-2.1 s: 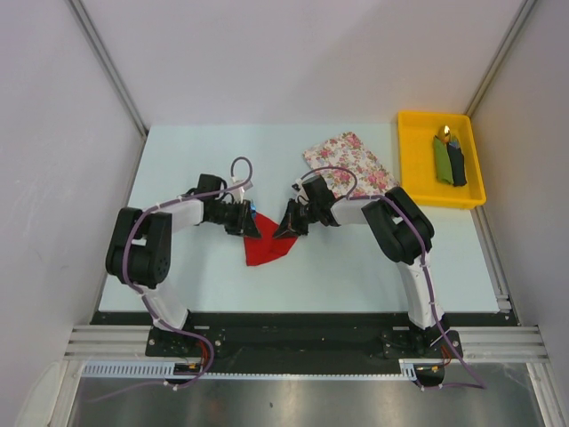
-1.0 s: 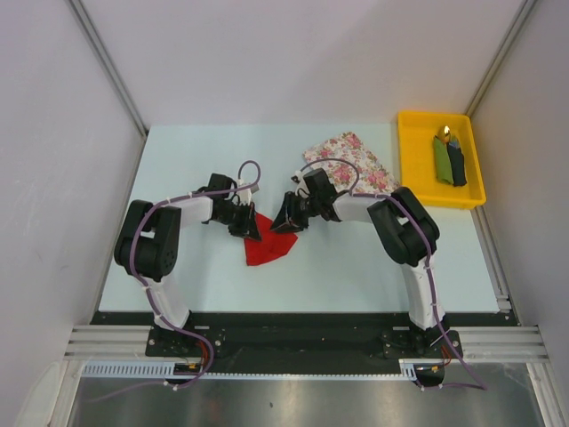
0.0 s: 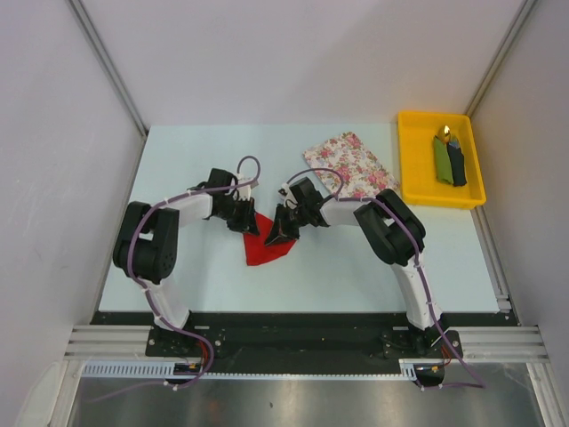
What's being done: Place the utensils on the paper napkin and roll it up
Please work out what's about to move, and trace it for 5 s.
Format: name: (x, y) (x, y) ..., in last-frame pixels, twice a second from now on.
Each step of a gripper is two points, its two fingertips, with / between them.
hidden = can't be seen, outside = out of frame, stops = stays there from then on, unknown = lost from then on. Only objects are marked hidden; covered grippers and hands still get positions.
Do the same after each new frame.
robot's left gripper: (258, 233)/(259, 234) (256, 229)/(257, 229) (257, 230)/(258, 230) (259, 245)/(260, 245) (262, 250)/(262, 250) (263, 253)/(263, 253) (263, 257)/(263, 257) stops
robot's right gripper: (267, 244)/(267, 244) (267, 244)/(267, 244) (267, 244)/(267, 244) (267, 243)/(267, 243) (268, 243)/(268, 243) (269, 242)/(269, 242) (269, 242)/(269, 242) (269, 241)/(269, 241) (269, 236)/(272, 237) (281, 226)/(297, 229) (274, 238)/(286, 244)

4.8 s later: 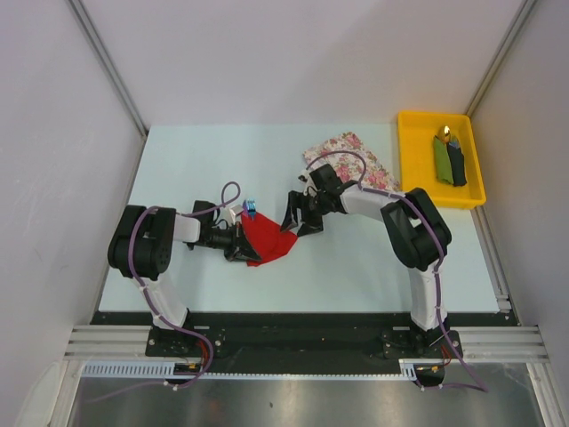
red paper napkin: (266, 238) (263, 238) (256, 238) (255, 239) (255, 239) stops
robot's left gripper: (261, 259)/(261, 259) (261, 259)/(261, 259) (261, 259)/(261, 259) (260, 258)/(260, 258) (256, 249)/(256, 249) (247, 239)/(247, 239) stops
robot's right gripper: (282, 232)/(297, 236) (268, 236)/(275, 241) (260, 238)/(260, 238) (260, 248)/(260, 248) (260, 248)/(260, 248) (261, 248)/(261, 248) (261, 247)/(261, 247) (260, 245)/(260, 245) (252, 241)/(252, 241) (246, 246)/(246, 246) (243, 245)/(243, 245)

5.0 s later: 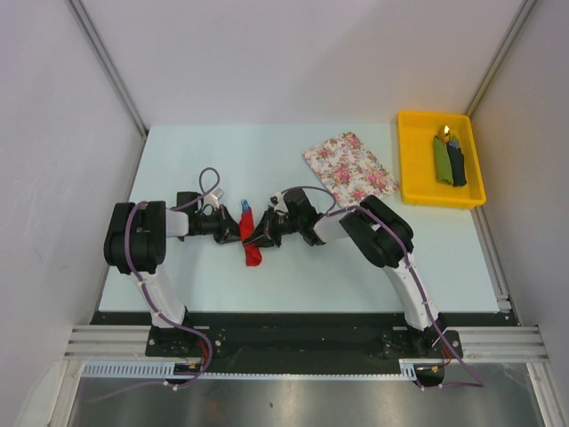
robot's left gripper: (250, 236)/(250, 236) (250, 236)/(250, 236) (247, 235)/(247, 235) (237, 219)/(237, 218) (247, 225)/(249, 224) (246, 232)/(247, 232) (243, 236)/(243, 236) (243, 236)/(243, 236) (243, 236)/(243, 236) (238, 227)/(242, 226) (247, 234)/(250, 233)
robot's right gripper: (243, 245)/(243, 245) (243, 245)/(243, 246) (245, 246)/(247, 248) (244, 243)/(247, 247) (243, 243)/(247, 246) (242, 244)/(246, 247) (240, 241)/(246, 246) (249, 231)/(249, 232) (250, 244)/(250, 244) (248, 251)/(248, 251) (248, 250)/(249, 251)

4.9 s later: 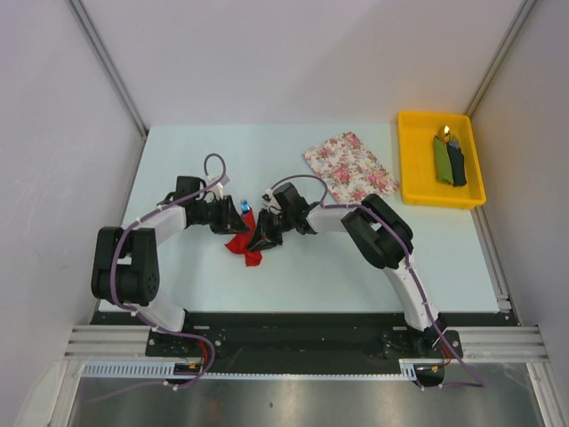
robot's left gripper: (246, 230)/(250, 230) (240, 251)/(240, 251) (240, 252)/(240, 252) (240, 252)/(240, 252) (240, 252)/(240, 252) (240, 252)/(240, 252) (240, 252)/(240, 252) (240, 252)/(240, 252) (238, 237)/(239, 237) (246, 241)/(246, 241) (241, 242)/(241, 242)
robot's right gripper: (248, 250)/(249, 251) (247, 249)/(249, 250) (245, 252)/(246, 253) (242, 252)/(245, 254) (246, 252)/(248, 254) (244, 262)/(246, 264) (242, 252)/(243, 253) (246, 256)/(248, 257) (248, 264)/(250, 265) (248, 264)/(250, 265) (245, 258)/(248, 260)

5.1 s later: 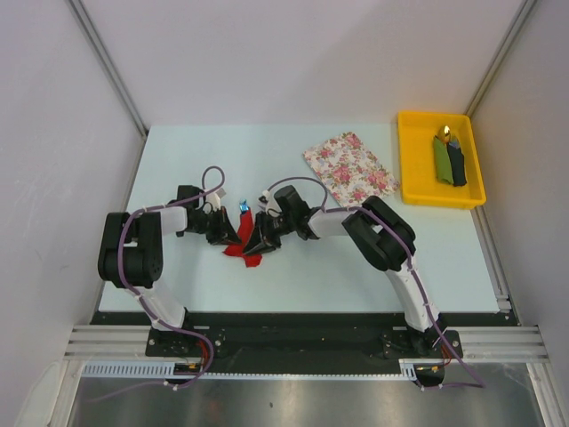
red paper napkin: (244, 241) (244, 241) (244, 241) (244, 241) (244, 241) (246, 239) (245, 234) (242, 211) (246, 204) (252, 223) (254, 230)
blue metallic utensils: (249, 230) (249, 230) (249, 230) (249, 230) (250, 230) (251, 229) (252, 223) (252, 200) (256, 190) (264, 208) (267, 216)
robot's left gripper: (241, 242)/(241, 242) (240, 242)/(242, 241) (231, 225)/(243, 222) (239, 225)/(245, 223) (245, 225)/(246, 225) (245, 224)/(245, 224) (249, 217)/(249, 217) (249, 198)/(249, 198) (250, 177)/(250, 177) (260, 208)/(260, 208) (263, 213)/(263, 213)
robot's right gripper: (244, 252)/(247, 254) (245, 252)/(248, 253) (245, 252)/(248, 253) (246, 251)/(248, 253) (246, 251)/(249, 252) (249, 245)/(254, 248) (262, 226)/(274, 230) (277, 215)/(292, 212) (292, 197)/(301, 172) (269, 231)/(266, 202) (264, 231)/(261, 219)

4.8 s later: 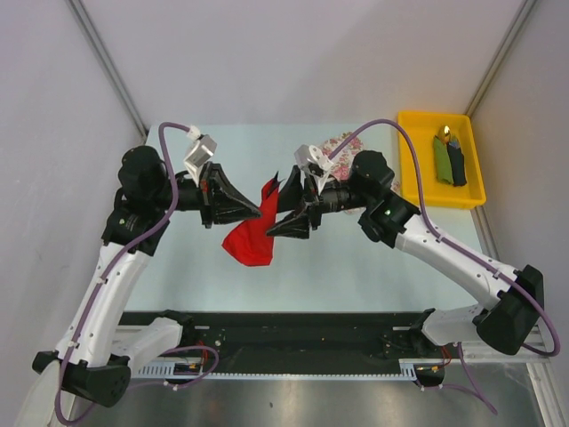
red paper napkin: (254, 230) (254, 229) (256, 220) (267, 183) (266, 171) (263, 169) (268, 170) (274, 173) (268, 179) (271, 176) (274, 173)
blue metallic utensils: (267, 217) (266, 216) (269, 206) (284, 172) (287, 162) (286, 160) (289, 161) (294, 165) (285, 170) (282, 167) (280, 164)
robot's left gripper: (262, 212)/(262, 212) (264, 216)/(264, 216) (247, 192)/(254, 210) (234, 200)/(248, 214) (244, 190)/(257, 203) (258, 194)/(261, 196) (254, 195)/(258, 201) (219, 176)/(240, 191) (251, 178)/(271, 199) (267, 194)/(277, 208) (275, 202)/(281, 214)
robot's right gripper: (265, 231)/(261, 214) (262, 229)/(260, 223) (262, 210)/(262, 210) (279, 171)/(279, 171) (278, 160)/(278, 160) (275, 159)/(275, 159) (276, 158)/(276, 158) (288, 164)/(288, 164) (277, 171)/(277, 171) (270, 167)/(270, 167) (269, 171)/(269, 171)

